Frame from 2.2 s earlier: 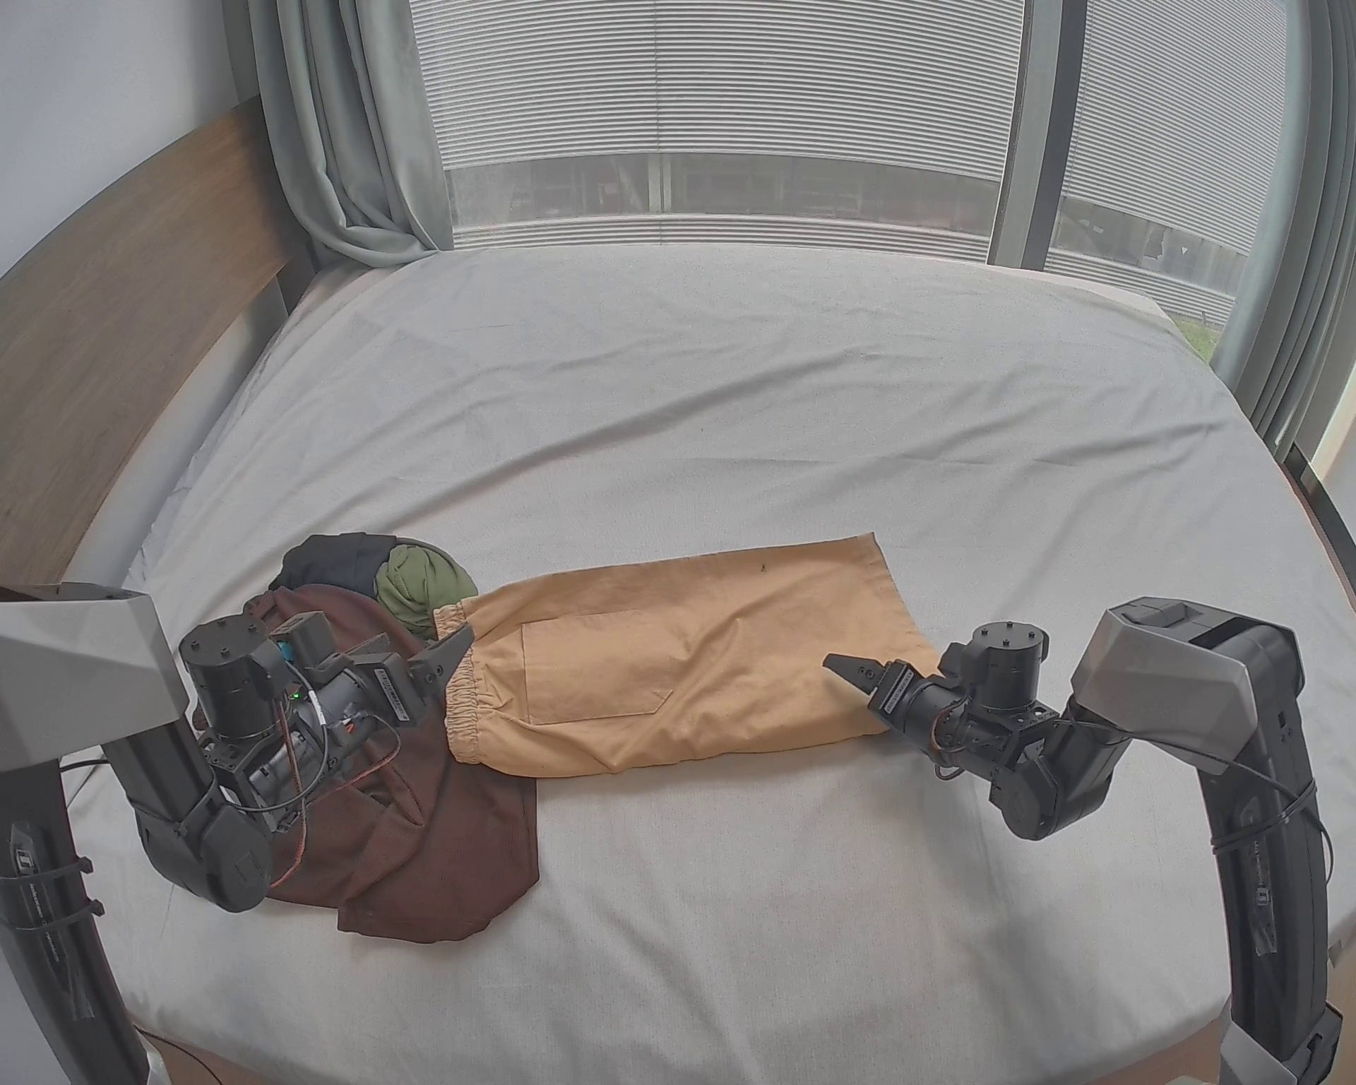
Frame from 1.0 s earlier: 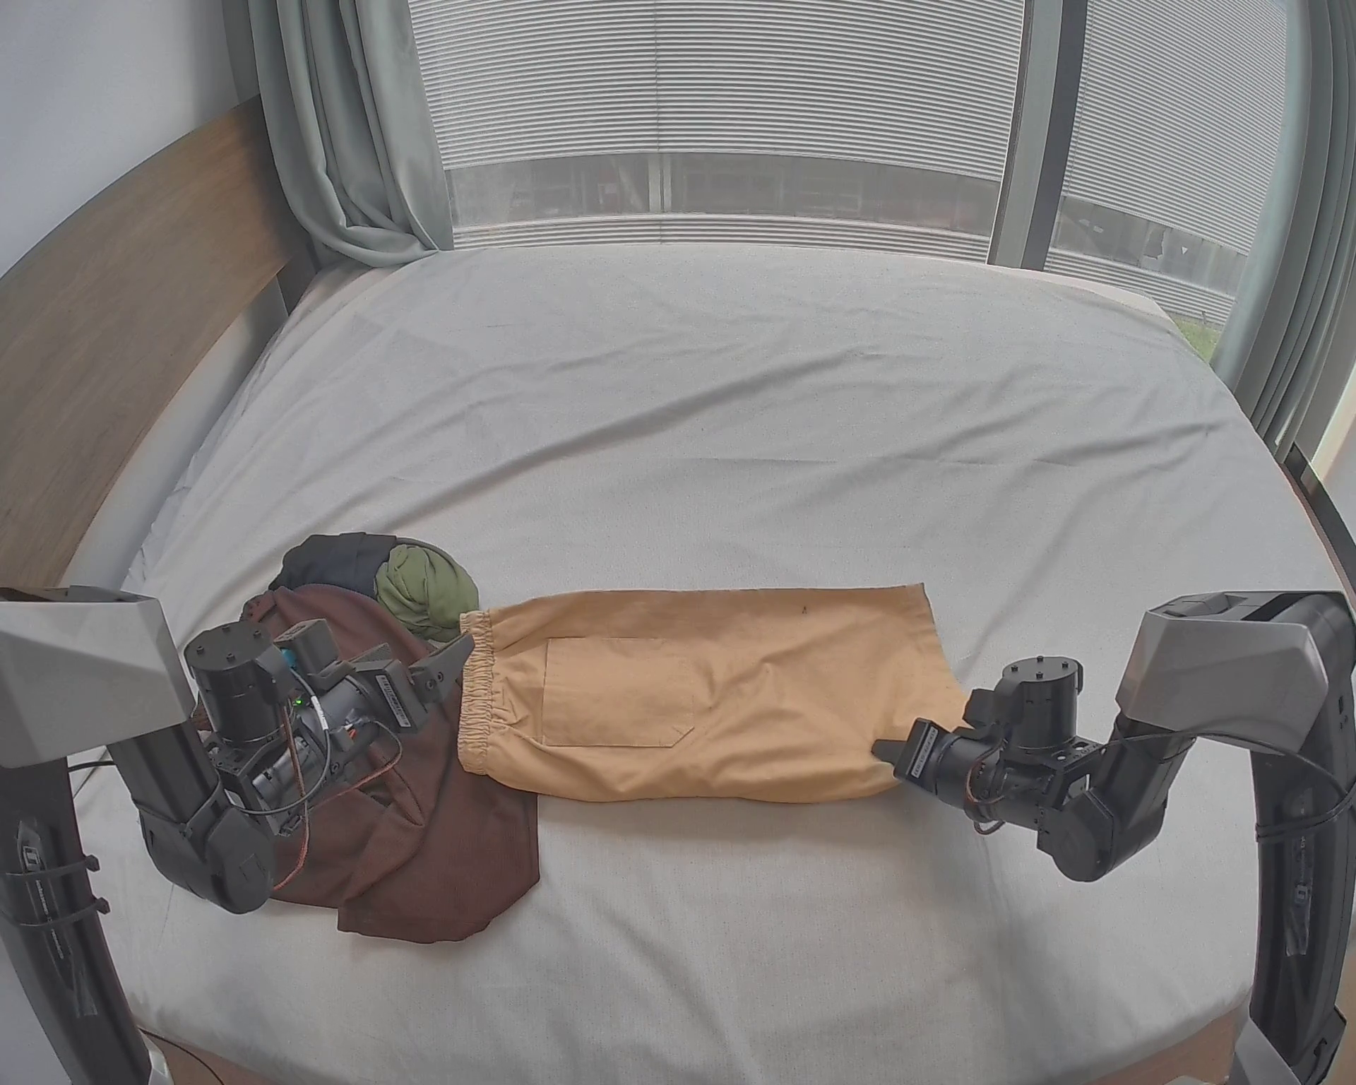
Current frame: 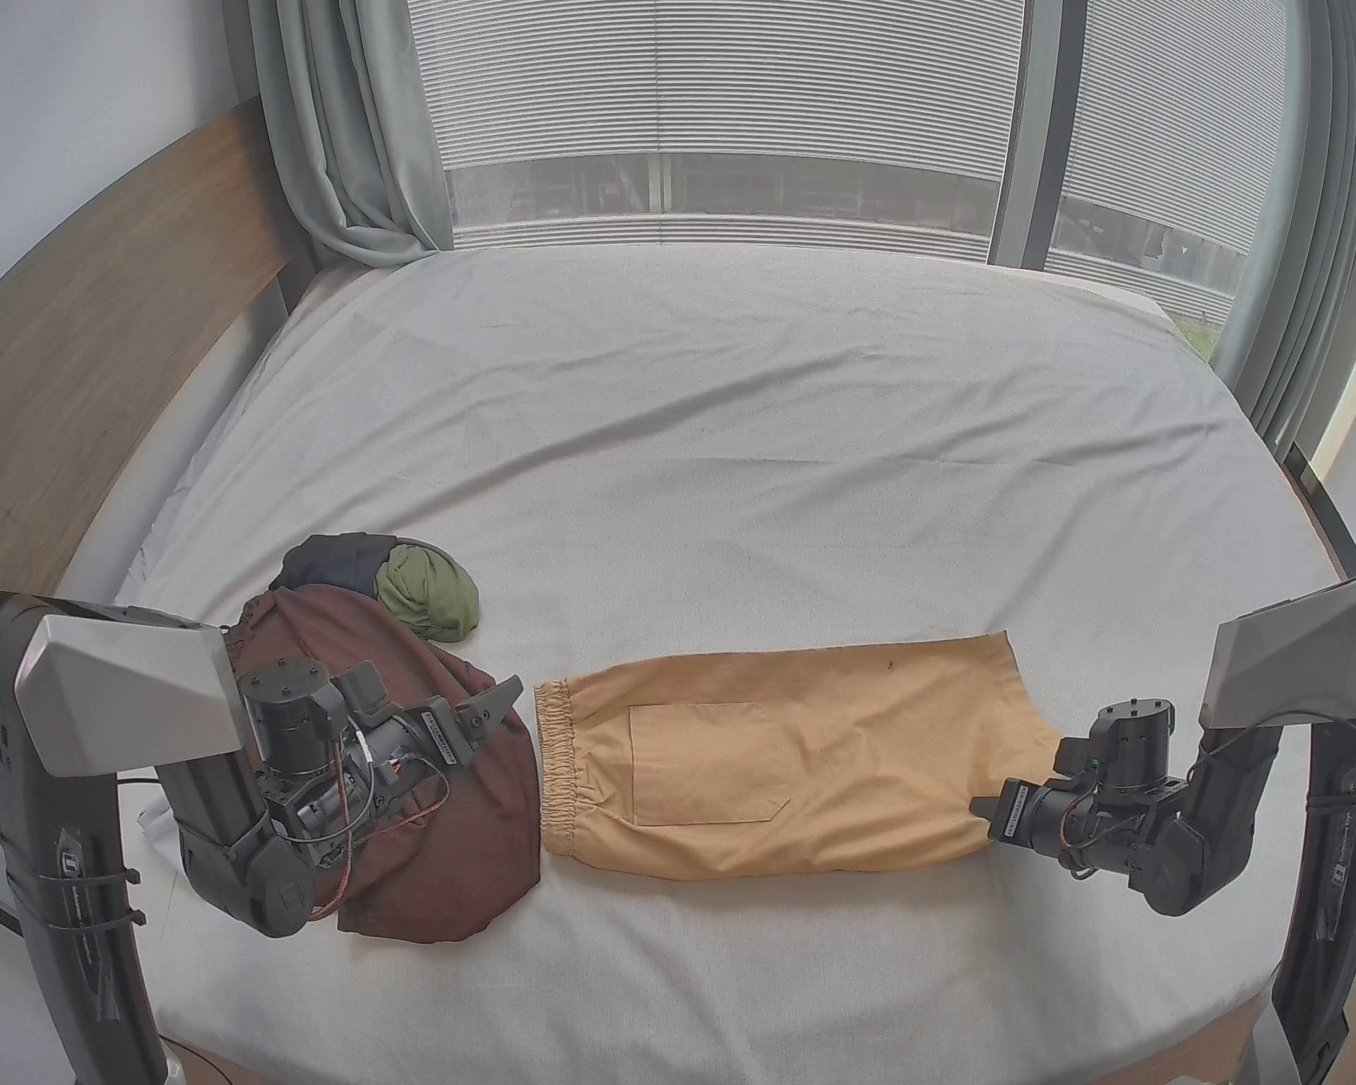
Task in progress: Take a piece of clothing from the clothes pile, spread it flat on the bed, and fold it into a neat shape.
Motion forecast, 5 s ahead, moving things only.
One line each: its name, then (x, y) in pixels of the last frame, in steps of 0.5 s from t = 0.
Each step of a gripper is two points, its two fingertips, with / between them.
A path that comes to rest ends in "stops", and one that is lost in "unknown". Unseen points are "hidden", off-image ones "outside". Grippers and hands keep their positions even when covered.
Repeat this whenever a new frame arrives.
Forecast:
tan shorts: (801, 761) (800, 762) (799, 762) (799, 763) (798, 763) (797, 763) (785, 761) (755, 758) (725, 754) (715, 754) (737, 755)
robot's left gripper: (441, 697)/(515, 681) (458, 721)/(532, 703) (480, 758)/(552, 738) (522, 771)/(588, 742) (546, 779)/(613, 752) (566, 770)/(634, 742) (595, 755)/(603, 751) (571, 744)/(579, 740) (514, 721)/(521, 716) (490, 707)/(497, 702) (556, 690)/(565, 685)
robot's right gripper: (977, 799)/(980, 800) (945, 817)/(1010, 830) (899, 881)/(972, 869) (863, 838)/(936, 826) (865, 819)/(937, 809) (864, 811)/(935, 802) (880, 768)/(948, 770) (911, 764)/(975, 776) (902, 790)/(966, 801) (888, 798)/(952, 807) (875, 799)/(941, 806)

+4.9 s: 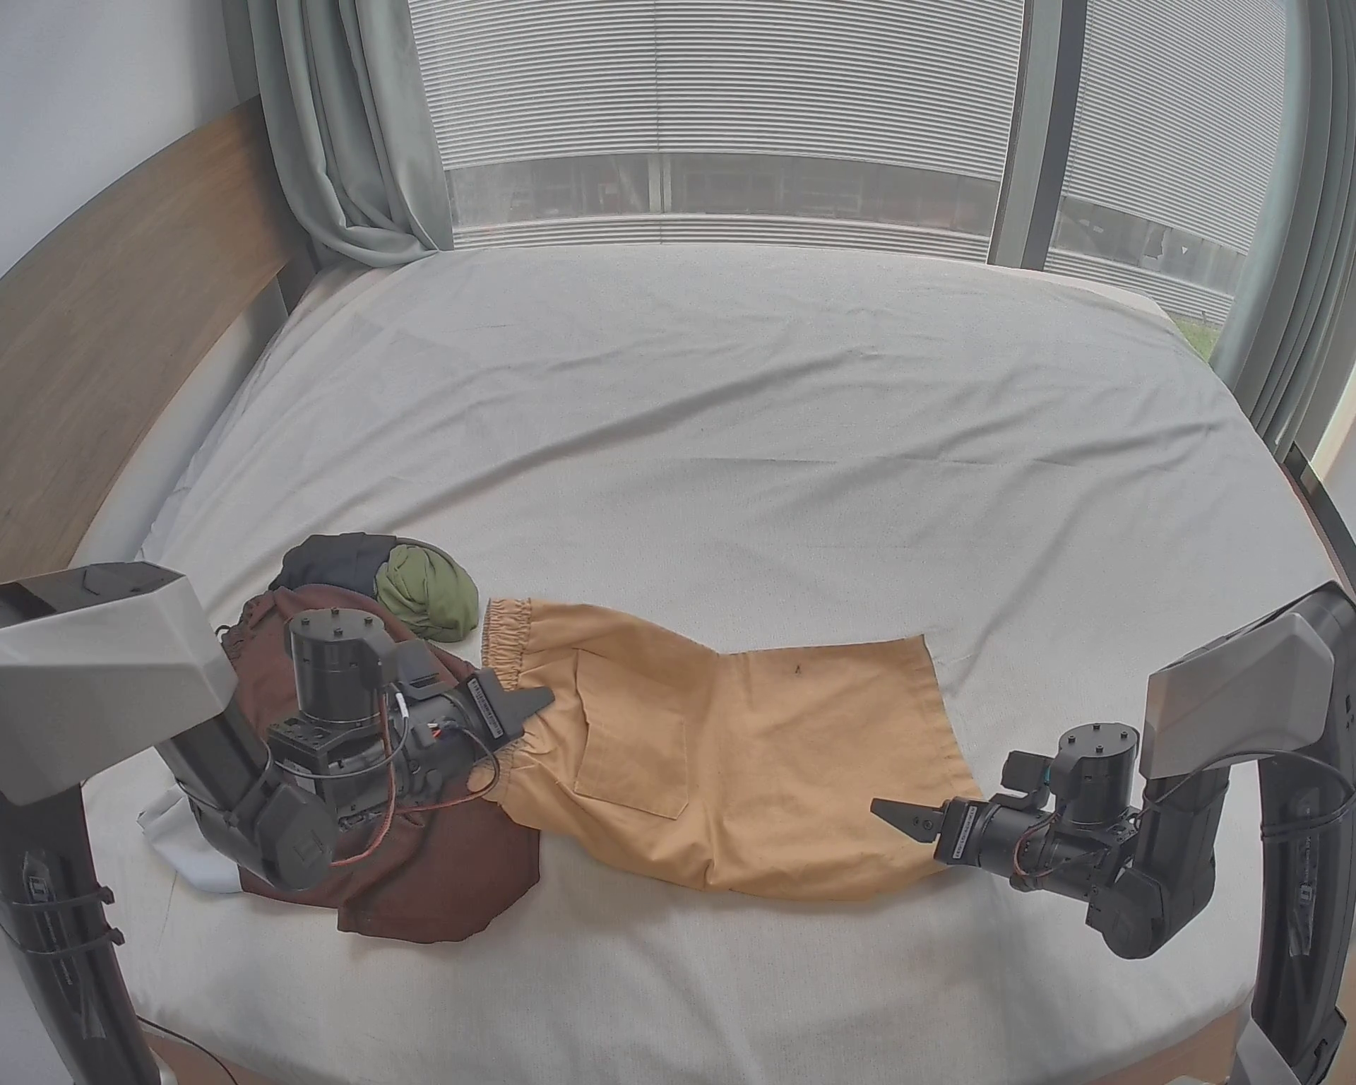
tan shorts: (731, 757) (759, 748) (801, 750) (826, 753) (842, 757) (845, 761) (845, 773) stops
robot's left gripper: (540, 697)/(548, 692) (628, 662)/(636, 656) (707, 662)/(716, 656) (772, 676)/(782, 671) (824, 682)/(834, 677) (845, 693)/(856, 688) (794, 696)/(879, 657) (745, 700)/(836, 667) (627, 694)/(720, 669) (475, 716)/(559, 719) (362, 731)/(425, 742)
robot's right gripper: (878, 799)/(943, 807) (875, 794)/(940, 801) (901, 746)/(964, 758) (930, 701)/(989, 719) (943, 684)/(1001, 704) (949, 675)/(1006, 696) (948, 677)/(1006, 699) (944, 689)/(1002, 709) (934, 710)/(994, 727) (934, 736)/(997, 748) (937, 779)/(1000, 791)

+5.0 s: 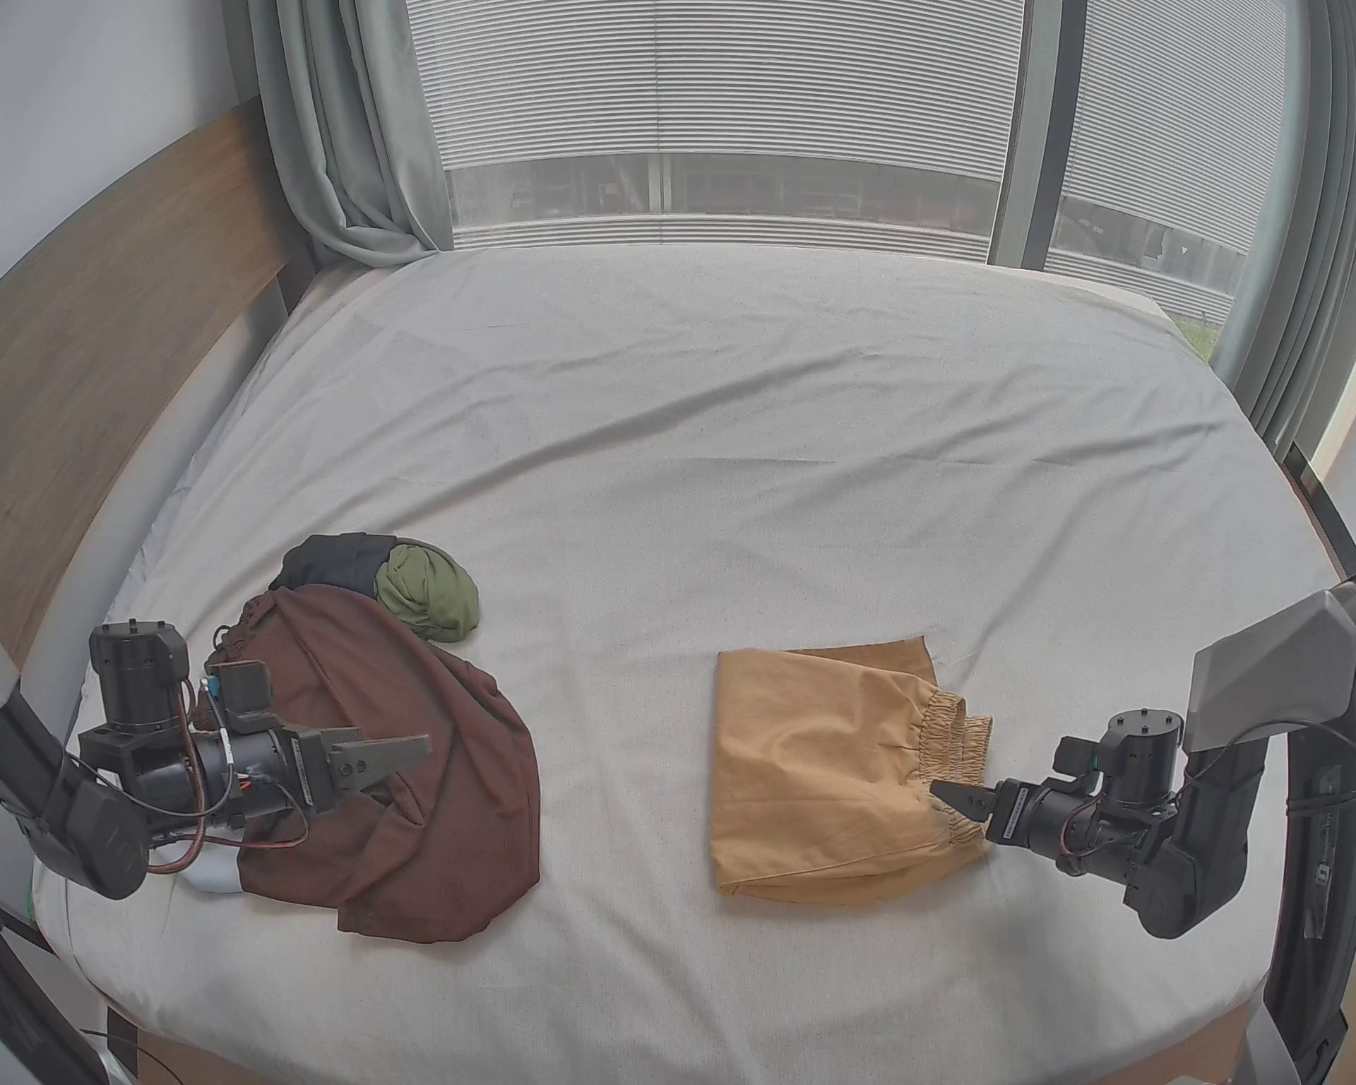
tan shorts: (845, 773) (843, 773) (844, 773) (842, 770) (827, 754) (814, 706) (784, 652) (747, 589) (724, 557) (719, 564) (714, 571)
robot's left gripper: (362, 731)/(425, 742) (346, 728)/(408, 741) (343, 729)/(405, 743) (343, 729)/(405, 743) (338, 720)/(399, 734) (336, 730)/(398, 745) stops
robot's right gripper: (937, 779)/(1000, 791) (913, 818)/(977, 830) (896, 808)/(947, 826) (910, 814)/(924, 818) (878, 751)/(891, 754) (851, 677)/(862, 679) (817, 609)/(830, 613) (772, 536)/(786, 542) (740, 502)/(754, 509) (724, 468)/(739, 476) (708, 456)/(723, 463)

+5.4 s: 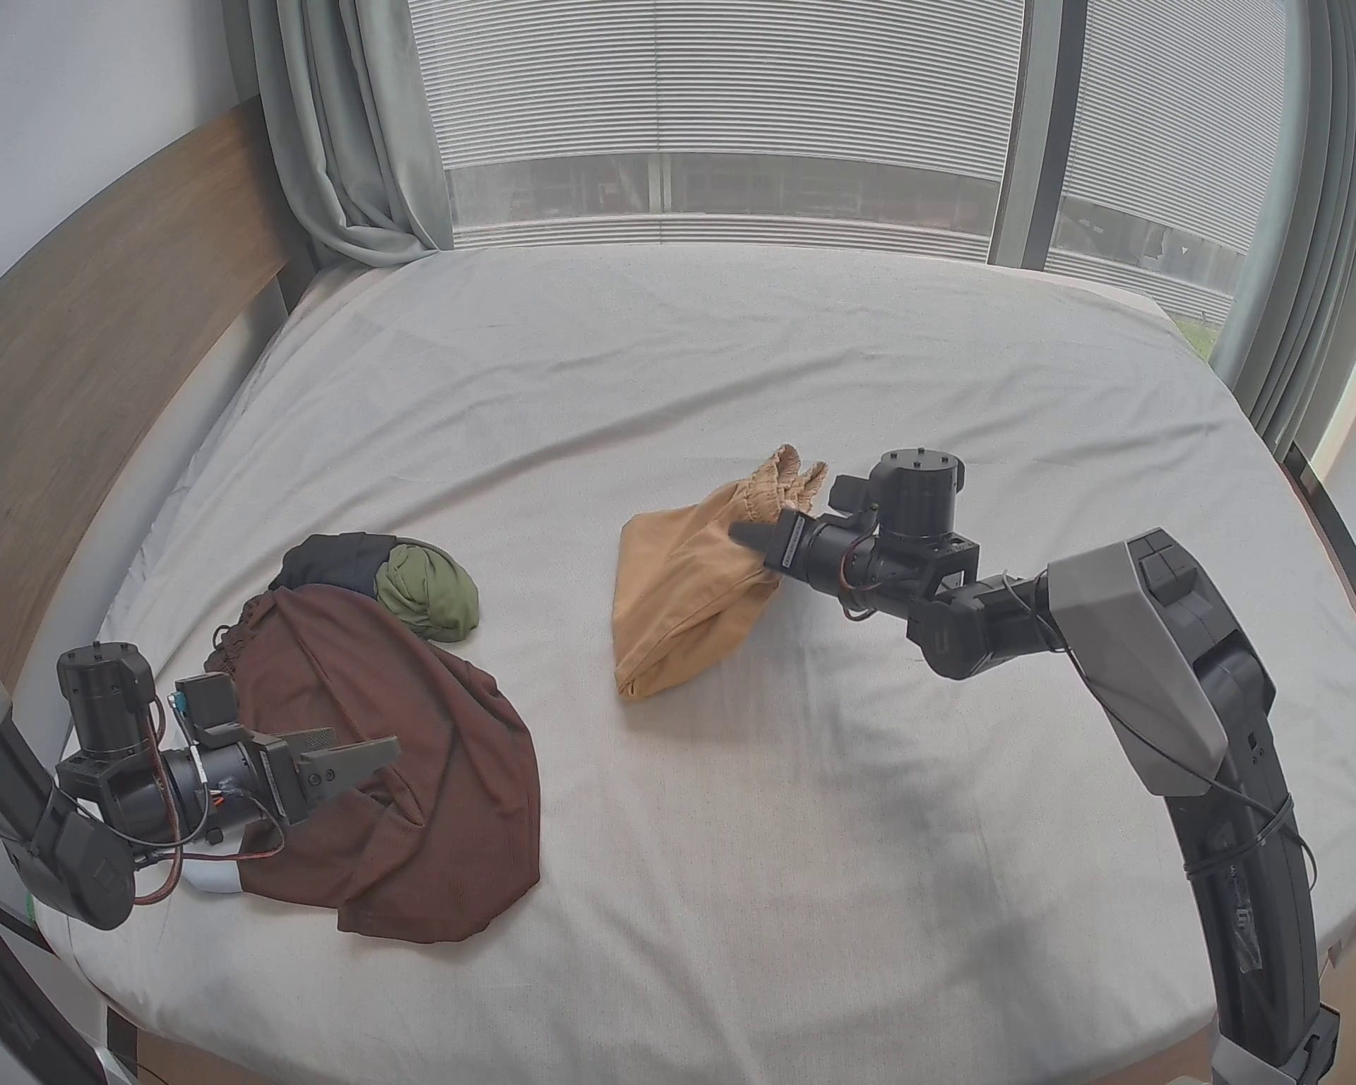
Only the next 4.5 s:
tan shorts: (710, 576) (722, 590) (734, 604) (744, 615) stops
robot's left gripper: (331, 730)/(391, 742) (330, 722)/(390, 735) (328, 716)/(388, 728) (327, 706)/(385, 716) (327, 705)/(385, 715) (330, 709)/(389, 720) (380, 678)/(427, 693) (319, 725)/(352, 806) (200, 873)/(252, 981) (71, 901)/(163, 958)
robot's right gripper: (738, 526)/(752, 531) (789, 602)/(808, 609) (811, 552)/(872, 578) (784, 513)/(852, 538) (771, 597)/(840, 617) (781, 601)/(849, 621) (877, 468)/(956, 489) (1149, 505)/(1202, 513) (1300, 779)/(1340, 729) (1296, 883)/outside

